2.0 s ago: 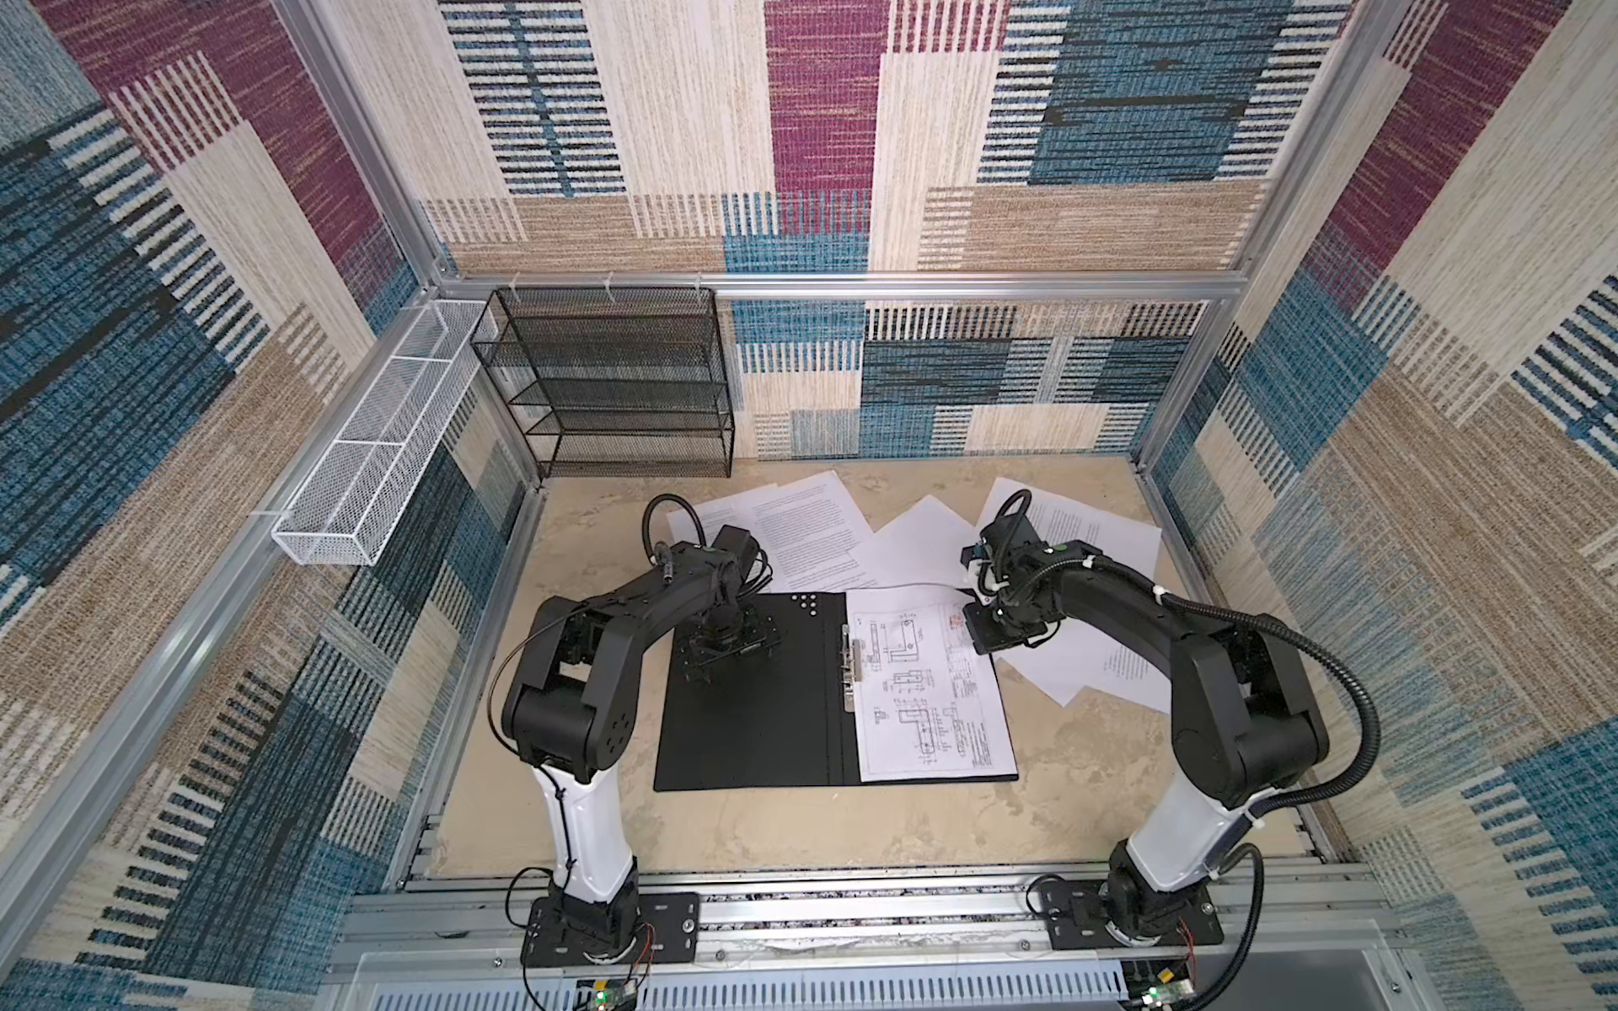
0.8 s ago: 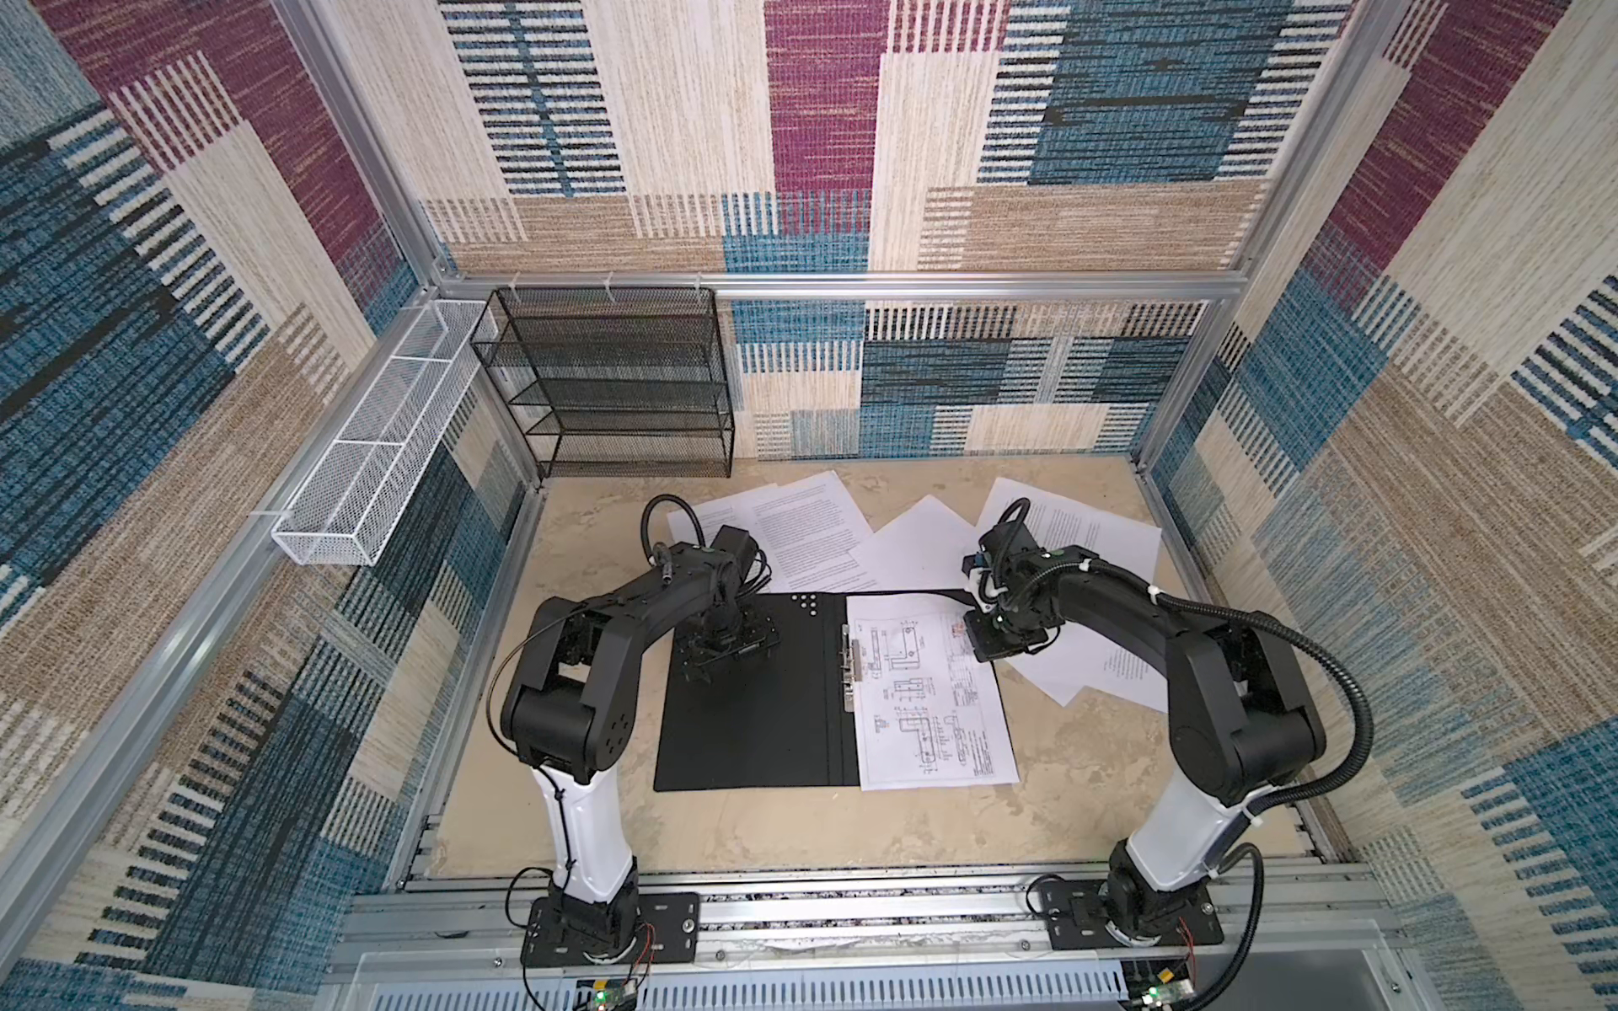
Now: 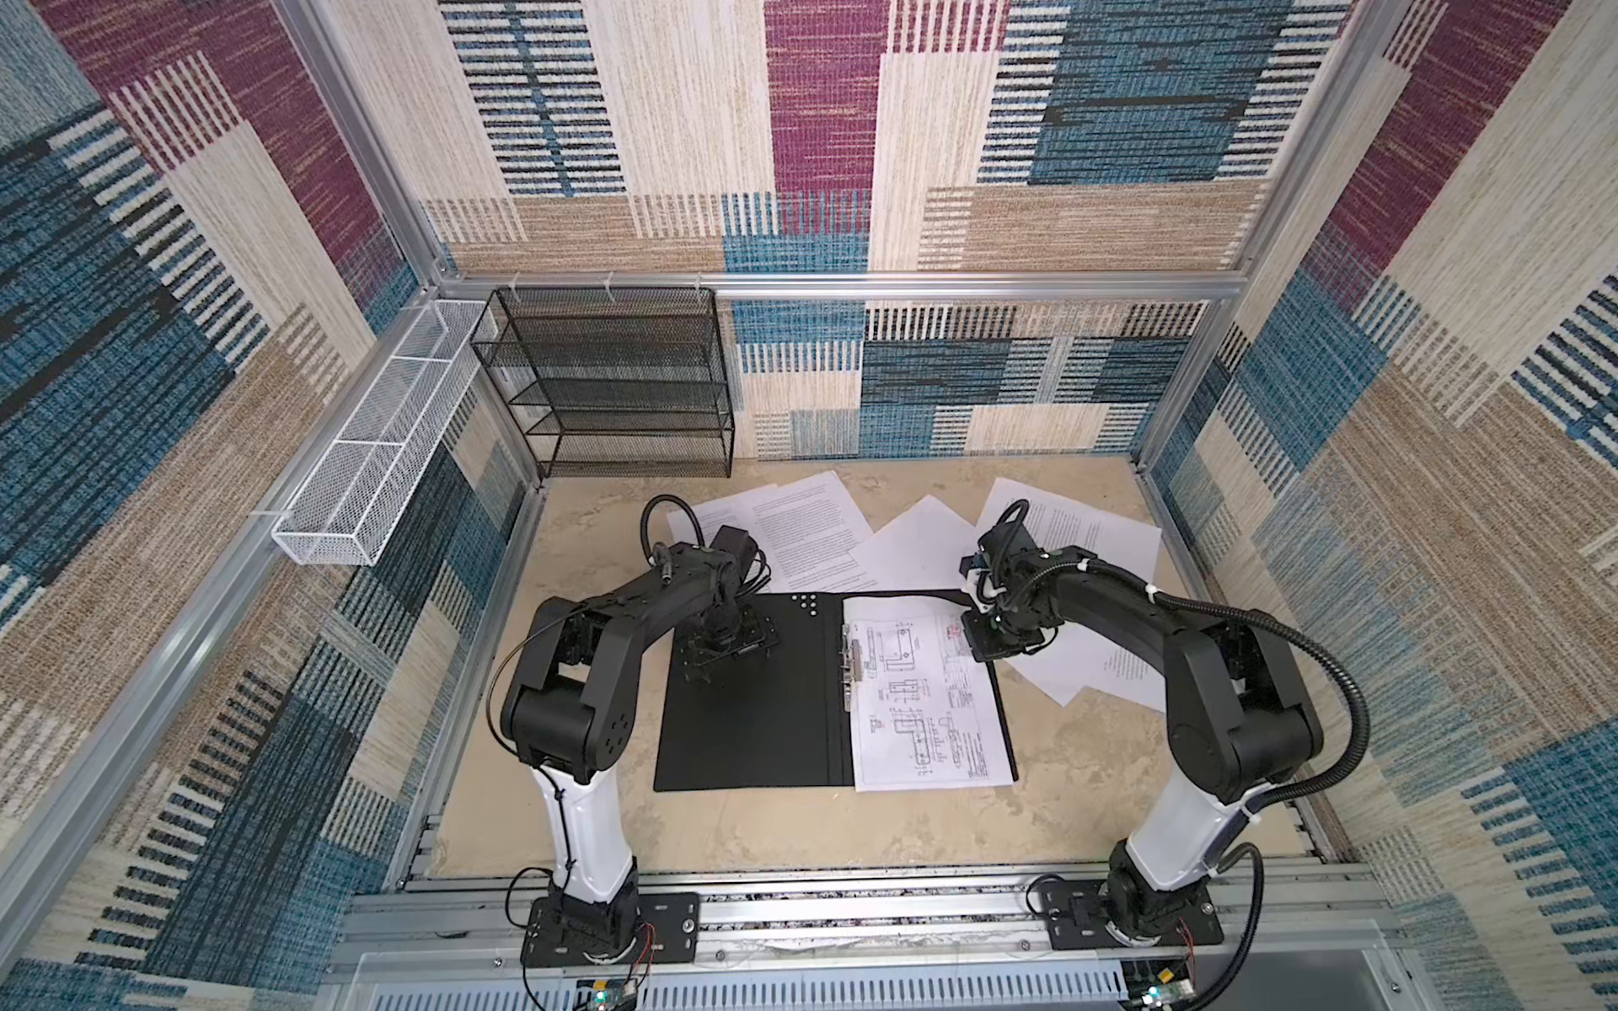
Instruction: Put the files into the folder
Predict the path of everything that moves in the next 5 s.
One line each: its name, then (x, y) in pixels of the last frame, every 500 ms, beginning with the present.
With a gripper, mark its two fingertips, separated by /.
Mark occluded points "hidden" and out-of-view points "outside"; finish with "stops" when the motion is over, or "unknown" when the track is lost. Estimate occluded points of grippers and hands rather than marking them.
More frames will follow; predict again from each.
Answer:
robot's right gripper: (974, 653)/(977, 652) (958, 651)/(1001, 643) (937, 646)/(996, 641) (919, 661)/(920, 661) (905, 663)/(906, 663) (903, 653)/(904, 653) (887, 637)/(893, 637) (879, 799)/(880, 798) (888, 813)/(889, 813) (876, 803)/(878, 803) (873, 794)/(874, 794)

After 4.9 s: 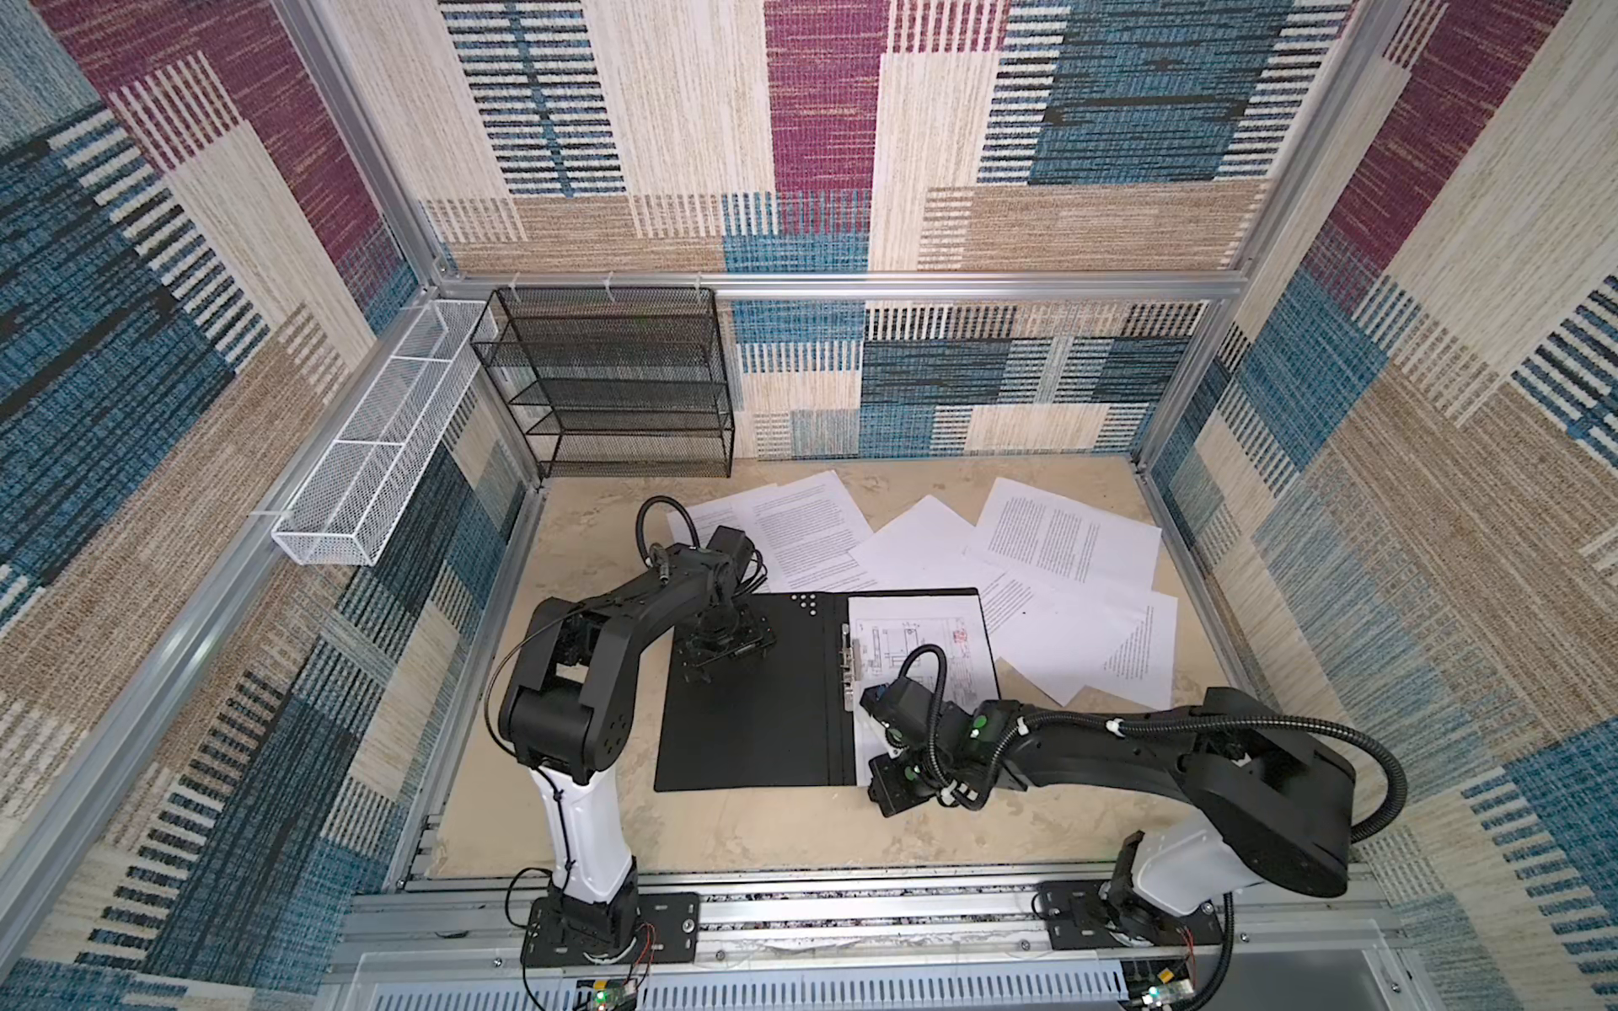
black folder: (834, 687) (834, 687) (834, 687) (834, 687) (834, 687) (834, 687) (812, 694) (781, 703) stops
sheet with technical drawings: (925, 690) (925, 687) (925, 687) (925, 687) (925, 687) (925, 687) (903, 690) (872, 695) stops
mostly blank sheet: (1036, 614) (1036, 614) (1036, 614) (1036, 614) (1036, 614) (1036, 614) (1036, 614) (1036, 614) (1036, 614) (1004, 628) (996, 632)
sheet with short text: (1092, 639) (1092, 639) (1092, 639) (1092, 639) (1092, 639) (1092, 639) (1092, 639) (1092, 639) (1092, 639) (1048, 666) (1036, 672)
robot's left gripper: (714, 681)/(766, 657) (714, 681)/(766, 657) (715, 681)/(766, 657) (714, 680)/(766, 657) (714, 680)/(765, 657) (710, 681)/(759, 652) (684, 693)/(720, 647) (652, 615)/(702, 580) (766, 616)/(822, 599) (821, 613)/(872, 598) (900, 609)/(947, 599)
robot's right gripper: (873, 795)/(875, 795) (859, 771)/(877, 763) (961, 640)/(1013, 655) (948, 629)/(995, 642) (931, 627)/(973, 640) (948, 600)/(1000, 617) (999, 594)/(1049, 620) (1041, 550)/(1087, 584) (1073, 536)/(1119, 571) (1036, 586)/(1072, 624) (1078, 527)/(1118, 565)

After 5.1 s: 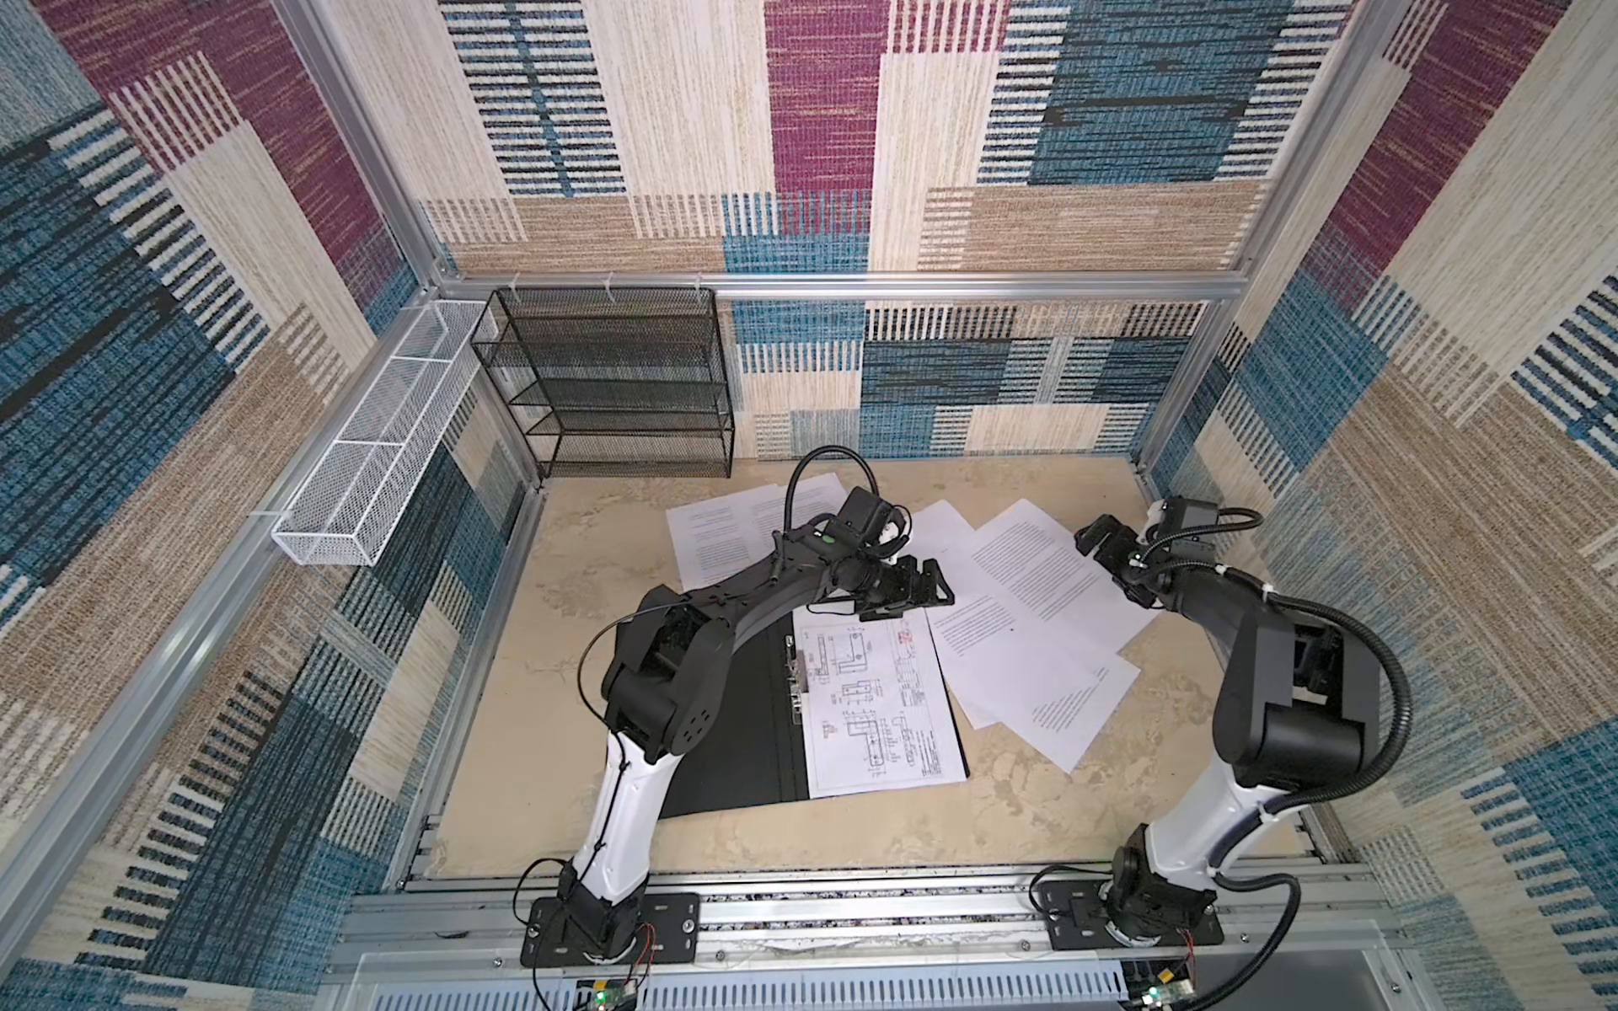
sheet with long text: (1059, 576) (1054, 579) (1016, 602) (1016, 604) (1019, 596) (999, 599) (1005, 601) (1005, 604) (1009, 598) (1005, 569) (956, 539)
sheet with short text: (1036, 672) (1036, 672) (1006, 690) (1006, 690) (1009, 690) (986, 685) stops
robot's left gripper: (911, 605)/(956, 595) (972, 593)/(1012, 582) (974, 583)/(1017, 573) (968, 591)/(1010, 585) (967, 594)/(1008, 591) (962, 594)/(1002, 589) (958, 591)/(997, 586) (957, 591)/(996, 586) (959, 590)/(997, 584) (969, 573)/(1019, 568) (719, 653)/(772, 626)
robot's right gripper: (1082, 534)/(1123, 571) (1072, 567)/(1113, 603) (1030, 591)/(1067, 626) (1047, 554)/(1084, 589) (1027, 550)/(1058, 580) (1022, 591)/(1036, 631) (1036, 559)/(1046, 598) (1044, 568)/(1056, 598) (1049, 600)/(1049, 601) (1067, 543)/(1068, 544) (928, 521)/(929, 521)

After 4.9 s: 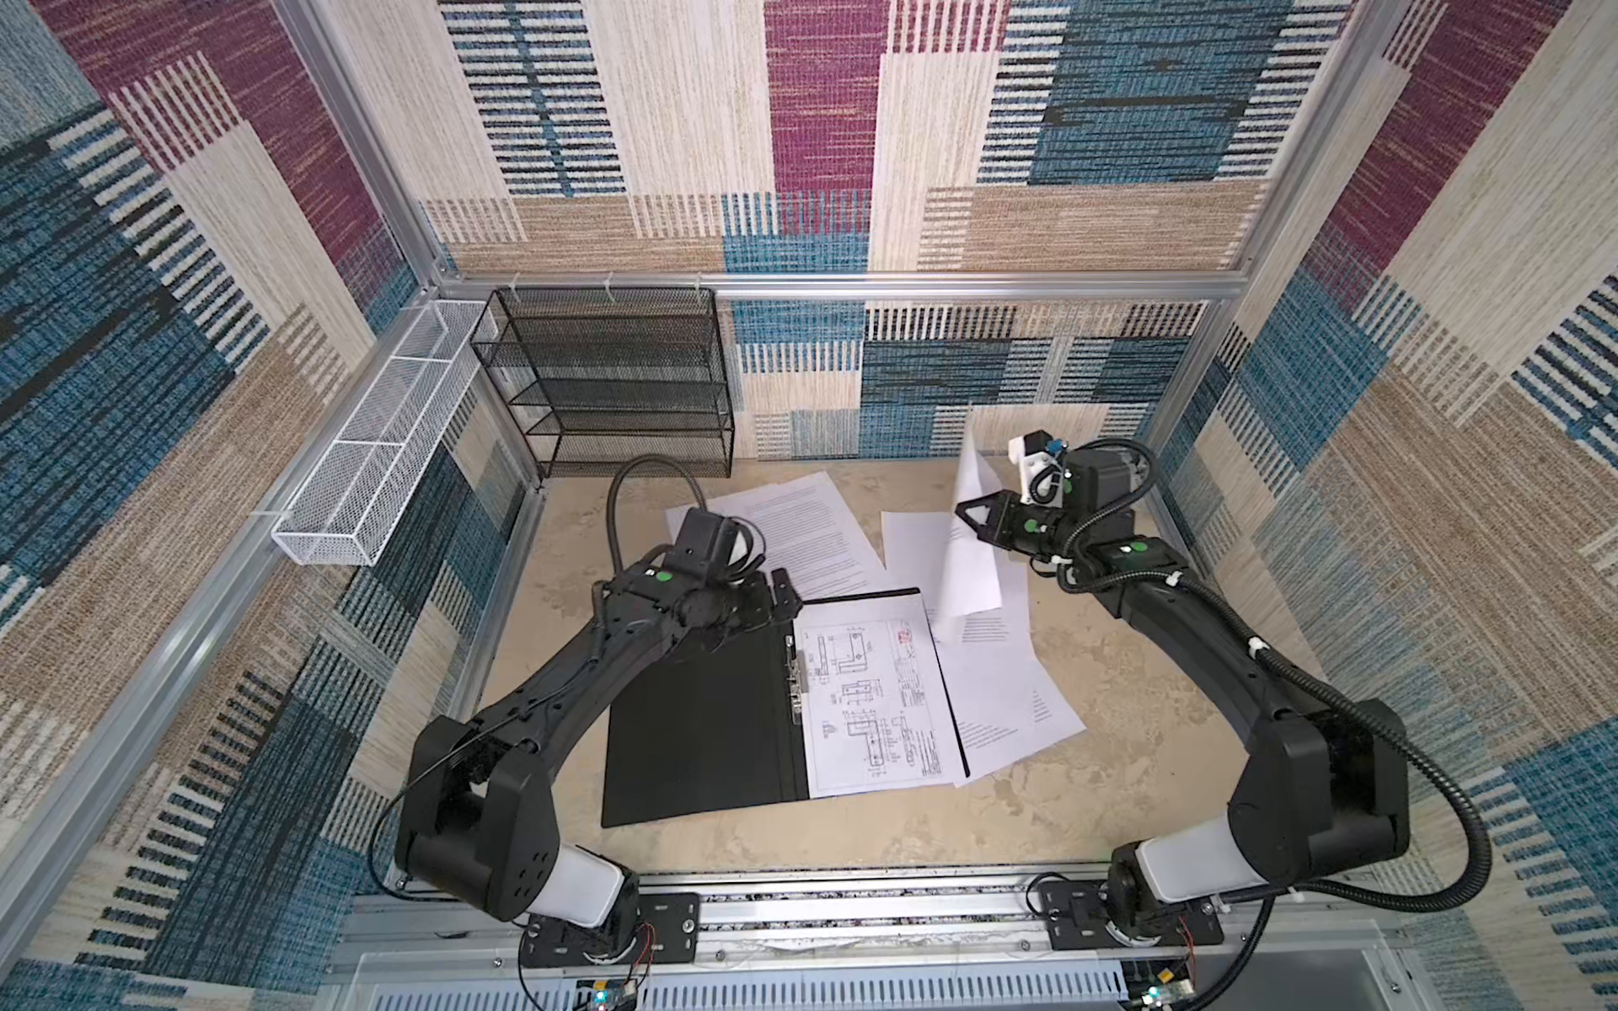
sheet with long text: (971, 526) (898, 594) (900, 675) (892, 681) (884, 687) (880, 690) stops
robot's left gripper: (750, 618)/(805, 598) (706, 691)/(752, 654) (712, 685)/(756, 647) (716, 680)/(758, 642) (719, 677)/(760, 640) (719, 677)/(760, 639) (720, 676)/(760, 639) (719, 676)/(758, 638) (715, 656)/(759, 621) (890, 571)/(937, 556) (929, 563)/(971, 553)
robot's right gripper: (959, 508)/(960, 508) (924, 588)/(925, 588) (933, 659)/(934, 659) (929, 675)/(930, 675) (927, 675)/(928, 675) (920, 675)/(921, 676) (914, 678)/(921, 683) (914, 652)/(954, 677) (988, 568)/(1034, 595) (995, 555)/(1037, 582) (986, 534)/(1024, 559)

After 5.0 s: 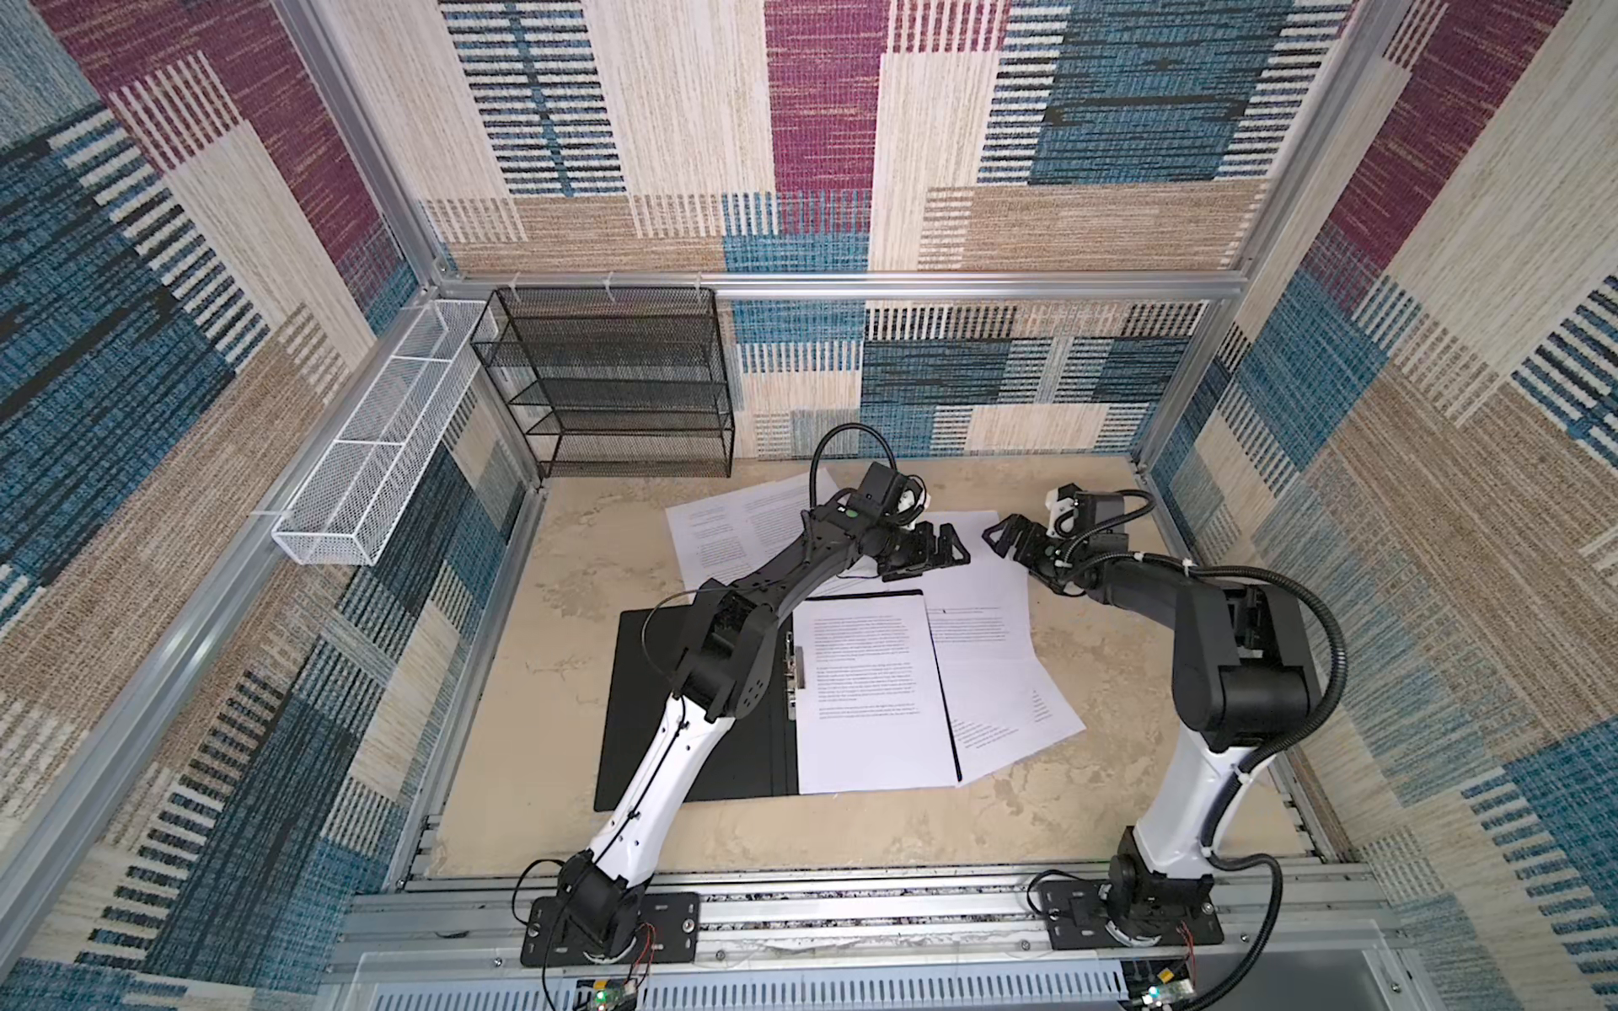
sheet with one paragraph: (948, 581) (946, 576) (946, 569) (946, 563) (947, 557) (952, 547) (957, 537) (963, 527) (972, 509) (924, 532) (900, 643)
robot's left gripper: (929, 563)/(971, 553) (917, 566)/(958, 555) (918, 567)/(958, 556) (910, 563)/(949, 550) (908, 561)/(945, 549) (908, 561)/(945, 549) (908, 561)/(945, 548) (913, 556)/(951, 541) (906, 510)/(950, 499) (716, 675)/(767, 647) (706, 698)/(753, 662)
robot's right gripper: (986, 534)/(1024, 559) (971, 501)/(1006, 520) (949, 508)/(984, 524) (955, 525)/(980, 554) (958, 511)/(980, 538) (963, 521)/(982, 537) (973, 535)/(985, 544) (982, 540)/(983, 541) (1007, 480)/(1008, 480) (905, 516)/(905, 516) (931, 634)/(932, 635)

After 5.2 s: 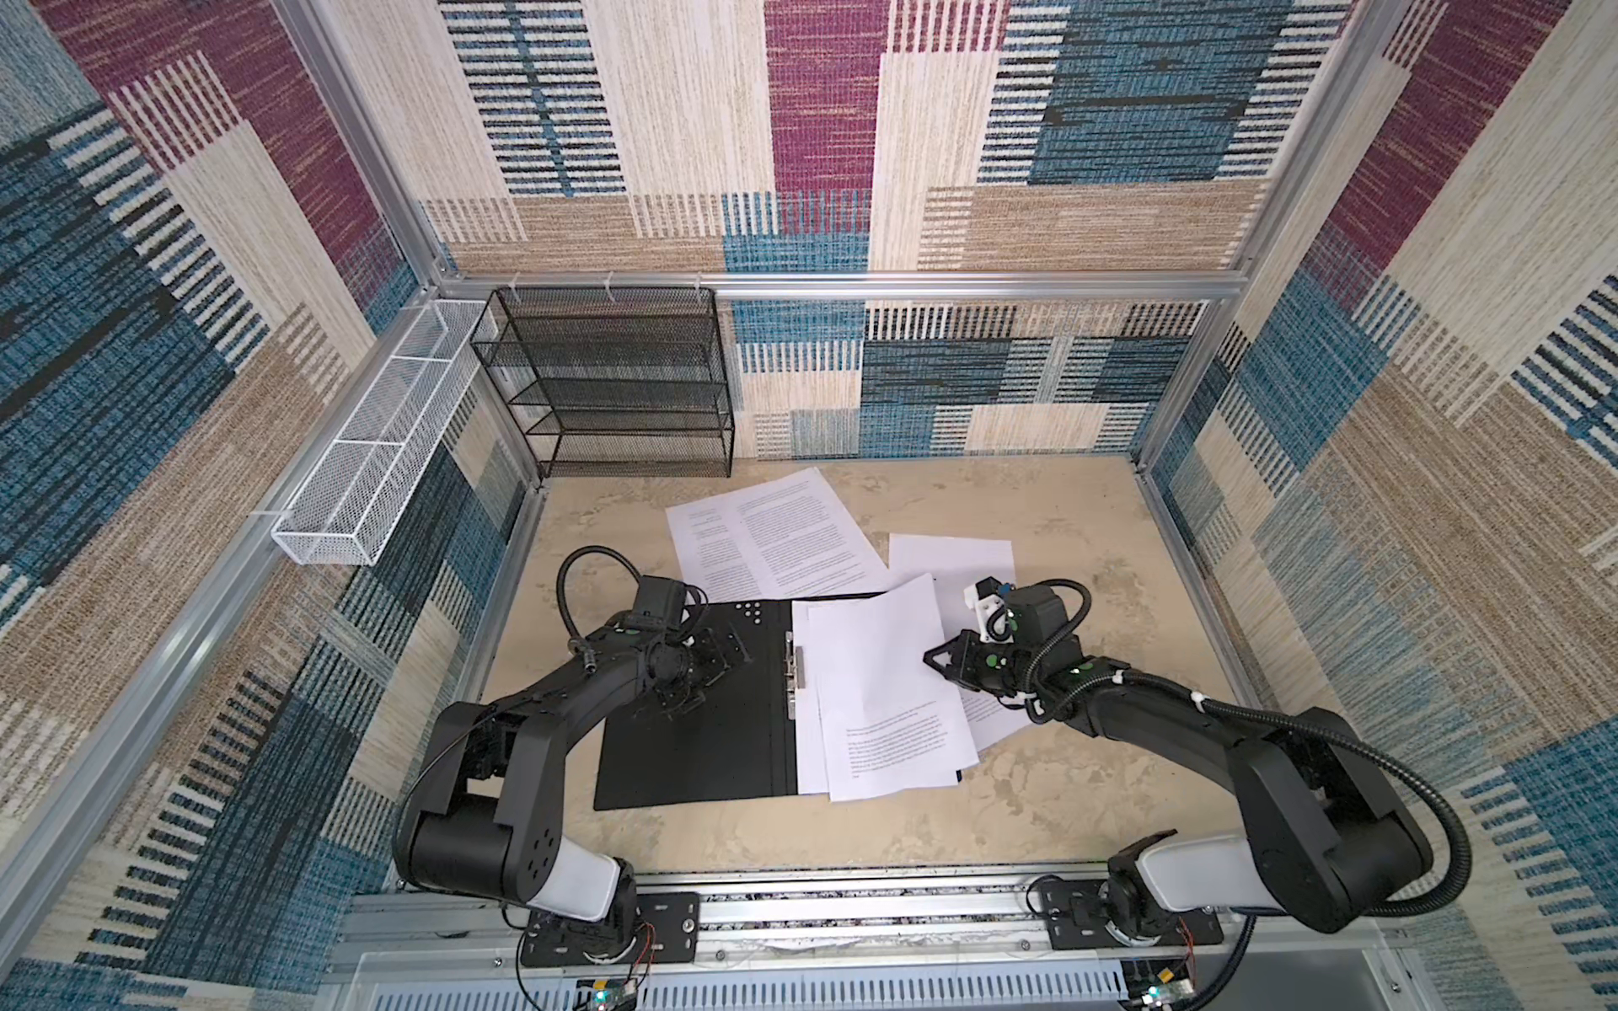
sheet with one paragraph: (890, 687) (885, 687) (874, 687) (872, 689) (872, 690) (857, 692) stops
robot's left gripper: (707, 696)/(753, 661) (711, 687)/(755, 652) (712, 684)/(755, 649) (713, 684)/(756, 648) (710, 684)/(752, 647) (683, 683)/(721, 639) (803, 607)/(856, 591) (942, 578)/(991, 569) (939, 603)/(986, 595) stops
robot's right gripper: (926, 657)/(927, 658) (926, 665)/(927, 665) (918, 662)/(919, 662) (910, 662)/(912, 663) (909, 637)/(950, 659) (979, 578)/(1027, 604) (987, 546)/(1030, 572) (991, 569)/(1030, 597) (985, 593)/(1021, 621) (987, 558)/(1025, 584) (995, 553)/(1038, 577)

